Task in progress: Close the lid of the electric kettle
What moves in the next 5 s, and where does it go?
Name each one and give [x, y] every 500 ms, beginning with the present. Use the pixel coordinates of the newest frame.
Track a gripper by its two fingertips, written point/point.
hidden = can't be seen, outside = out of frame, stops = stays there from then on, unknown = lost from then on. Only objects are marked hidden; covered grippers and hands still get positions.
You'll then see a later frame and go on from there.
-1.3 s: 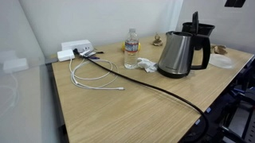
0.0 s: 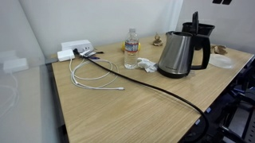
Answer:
black kettle lid: [195, 23] [195, 23] [195, 23] [193, 24] [190, 25] [187, 29] [183, 32] stops
black robot gripper: [216, 3]/[226, 4] [210, 8]/[216, 9] [204, 12]/[207, 13] [197, 15]/[200, 15] [190, 17]/[192, 17] [184, 23]/[187, 24] [179, 29]/[181, 30] [177, 31]/[179, 32] stops

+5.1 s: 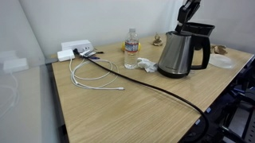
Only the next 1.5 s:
black robot gripper: [176, 31]/[178, 32] [182, 23]/[185, 25] [188, 16]/[191, 17] [193, 10]/[196, 11]

